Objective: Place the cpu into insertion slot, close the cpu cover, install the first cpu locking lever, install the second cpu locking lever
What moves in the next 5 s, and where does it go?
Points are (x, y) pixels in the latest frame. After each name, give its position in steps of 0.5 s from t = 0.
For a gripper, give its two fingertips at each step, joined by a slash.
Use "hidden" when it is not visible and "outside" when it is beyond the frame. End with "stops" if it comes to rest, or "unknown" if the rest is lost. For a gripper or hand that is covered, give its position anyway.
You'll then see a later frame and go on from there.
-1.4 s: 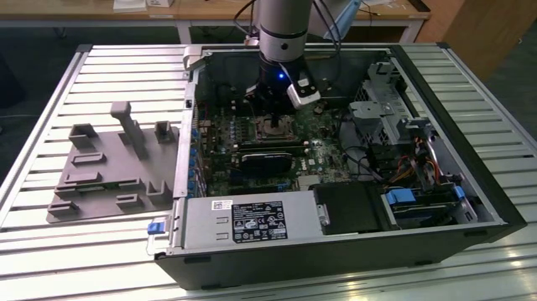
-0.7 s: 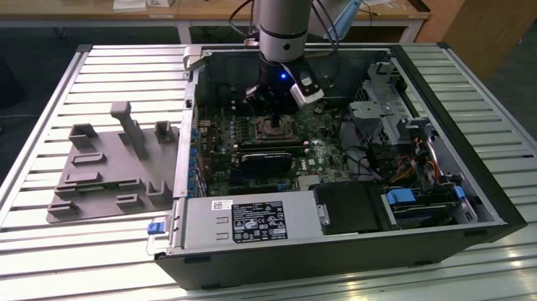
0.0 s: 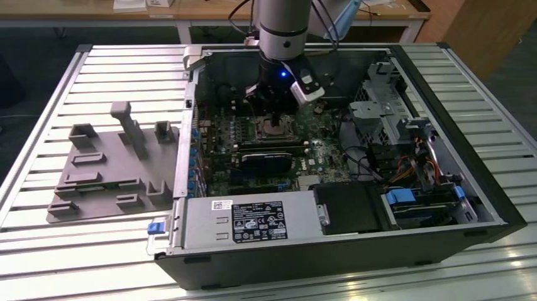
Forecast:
gripper: (274, 126)/(274, 126) (274, 124)/(274, 124) (275, 120)/(275, 120) (275, 117)/(275, 117) (276, 116)/(275, 116) (276, 115)/(276, 115) (276, 115)/(276, 115) (274, 115)/(274, 115) (270, 115)/(269, 115) (263, 116)/(263, 116) (256, 116)/(256, 116)

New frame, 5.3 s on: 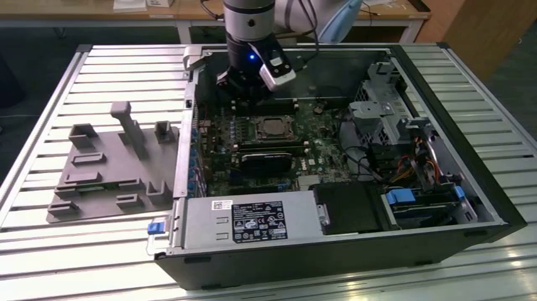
gripper: (253, 116)/(253, 116) (249, 116)/(249, 116) (248, 116)/(248, 116) (246, 116)/(246, 116) (245, 116)/(245, 116) (245, 115)/(245, 115) (245, 110)/(244, 110) (244, 107)/(244, 107) (243, 103)/(243, 103) stops

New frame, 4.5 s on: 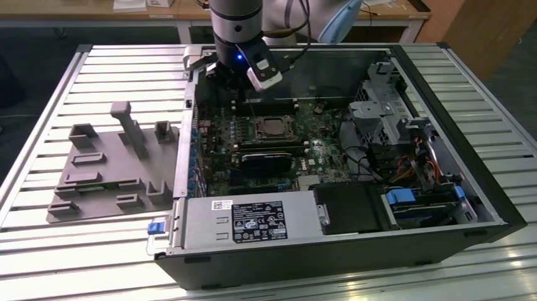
metal cpu locking lever: (251, 106) (251, 106) (251, 106) (252, 106) (253, 105) (254, 105) (257, 106) (261, 107) (265, 109) (269, 110) (269, 110)
gripper: (243, 101)/(243, 101) (243, 101)/(243, 101) (244, 101)/(244, 101) (247, 101)/(247, 101) (250, 101)/(249, 101) (250, 101)/(250, 101) (253, 101)/(252, 101) (258, 101)/(258, 101) (263, 101)/(263, 101) (267, 101)/(267, 101) (269, 101)/(269, 101)

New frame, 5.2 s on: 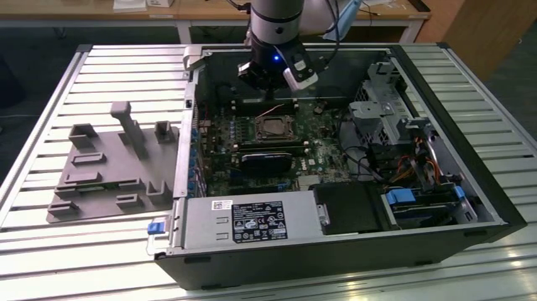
gripper: (269, 101)/(269, 101) (269, 101)/(269, 101) (270, 102)/(270, 102) (272, 103)/(272, 103) (272, 105)/(272, 105) (273, 107)/(273, 107) (274, 109)/(274, 109) stops

